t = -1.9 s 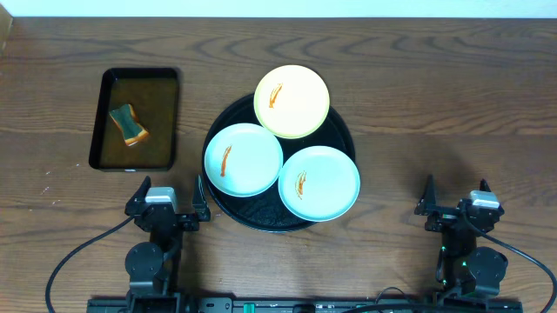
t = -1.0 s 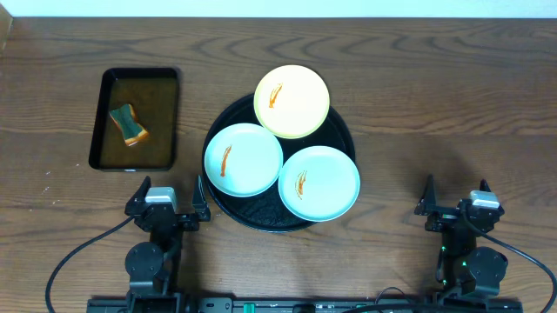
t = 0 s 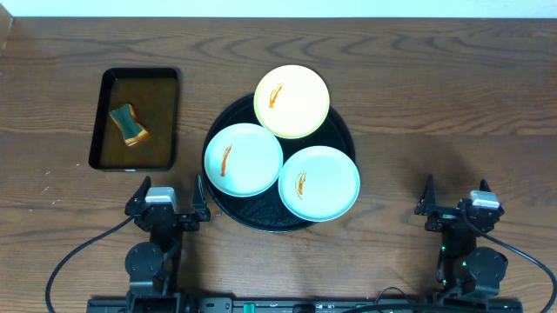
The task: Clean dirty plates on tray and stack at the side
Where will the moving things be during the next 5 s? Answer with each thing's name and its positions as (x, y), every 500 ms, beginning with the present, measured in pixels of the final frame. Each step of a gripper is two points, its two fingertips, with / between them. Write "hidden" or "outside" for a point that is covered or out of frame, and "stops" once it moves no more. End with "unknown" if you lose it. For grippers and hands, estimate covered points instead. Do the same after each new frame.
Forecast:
robot's left gripper: (152, 179)/(198, 177) (193, 178)/(230, 189) (219, 179)/(243, 202) (203, 177)/(237, 180) (182, 176)/(222, 164) (183, 178)/(222, 166) (185, 184)/(224, 171) (186, 191)/(225, 177) (190, 184)/(228, 171) (153, 152)/(198, 138) (82, 145)/(131, 118)

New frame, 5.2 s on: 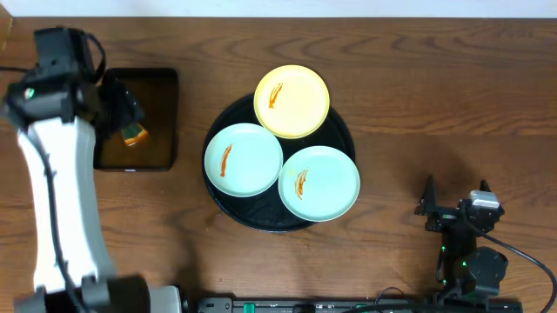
green and orange sponge: (129, 124) (129, 124) (129, 124) (129, 124) (129, 124) (129, 124) (129, 123) (128, 118) (136, 122) (146, 130) (147, 136)
robot's left gripper: (82, 136)/(127, 110) (99, 109)/(137, 87) (106, 134)/(138, 113) (115, 127)/(147, 106) (118, 131)/(149, 110) (124, 137)/(151, 120) (135, 129)/(139, 126) (127, 120)/(135, 115) (134, 141)/(148, 132) (129, 141)/(153, 124) (127, 137)/(149, 122)

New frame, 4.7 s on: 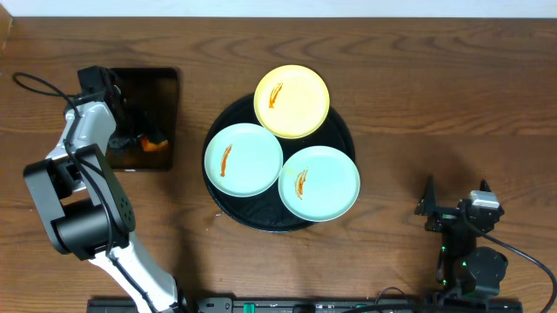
green and orange sponge: (149, 133) (146, 137) (146, 137) (146, 137) (146, 137) (144, 138) (134, 115) (128, 97) (127, 93) (128, 91) (124, 82)
robot's left gripper: (130, 141)/(153, 125) (124, 134)/(147, 119) (133, 137)/(156, 121) (137, 138)/(157, 125) (136, 144)/(156, 133) (140, 139)/(147, 135) (136, 119)/(137, 118) (122, 96)/(124, 95) (131, 104)/(133, 103) (89, 55)/(91, 54) (127, 100)/(129, 99)

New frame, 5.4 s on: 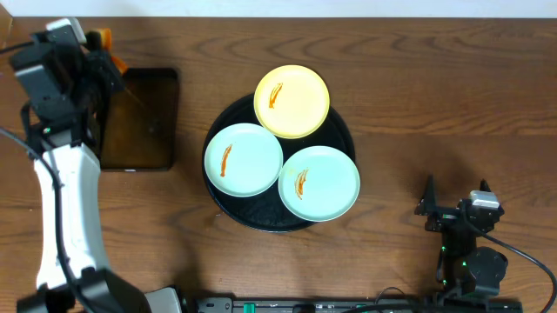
green and orange sponge: (108, 52) (115, 65) (105, 56) (118, 81) (126, 100) (108, 81) (139, 102) (212, 136) (241, 149) (242, 162) (242, 162)
robot's left gripper: (103, 52)/(105, 52) (143, 118)/(145, 118) (100, 57)/(102, 57) (135, 113)/(137, 112) (97, 64)/(100, 64) (110, 96)/(112, 96) (135, 117)/(136, 116) (229, 128)/(231, 127) (245, 158)/(246, 158) (236, 162)/(254, 154) (234, 162)/(257, 153)
robot's right gripper: (430, 176)/(480, 181) (430, 176)/(480, 181) (430, 176)/(480, 181) (430, 176)/(480, 181) (430, 176)/(480, 181) (430, 176)/(480, 181) (430, 176)/(480, 181) (430, 176)/(480, 181) (430, 176)/(480, 181) (427, 171)/(477, 174) (409, 177)/(461, 156)

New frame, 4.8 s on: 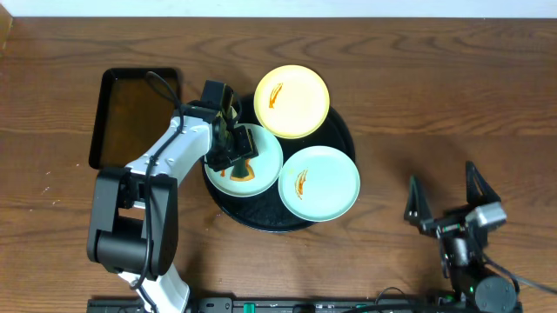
robot's left gripper: (234, 162)/(256, 153) (233, 162)/(257, 153) (233, 162)/(257, 153) (233, 162)/(258, 153) (227, 164)/(259, 152) (225, 163)/(258, 152) (223, 165)/(256, 154) (223, 166)/(256, 154) (223, 166)/(256, 154) (225, 165)/(254, 155) (236, 163)/(251, 157)
robot's right gripper: (413, 176)/(464, 162) (400, 147)/(446, 112) (376, 101)/(388, 81) (319, 123)/(360, 112) (292, 118)/(305, 114) (286, 135)/(296, 134) (280, 144)/(287, 143) (279, 147)/(287, 146) (279, 151)/(286, 150) stops

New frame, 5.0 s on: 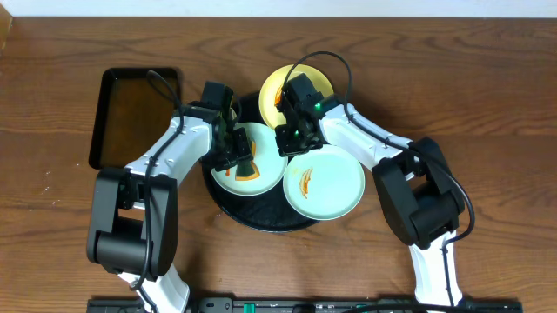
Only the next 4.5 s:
green and orange sponge: (245, 161) (245, 162) (245, 162) (248, 162) (247, 162) (229, 156) (233, 146) (244, 160) (232, 172) (227, 156)
robot's left gripper: (236, 163)/(251, 157) (240, 161)/(248, 159) (239, 162)/(252, 158) (246, 161)/(253, 160) (246, 161)/(248, 161) (220, 152)/(222, 152) (231, 144)/(232, 144) (242, 160)/(244, 159) (228, 172)/(229, 172) (223, 154)/(225, 154)

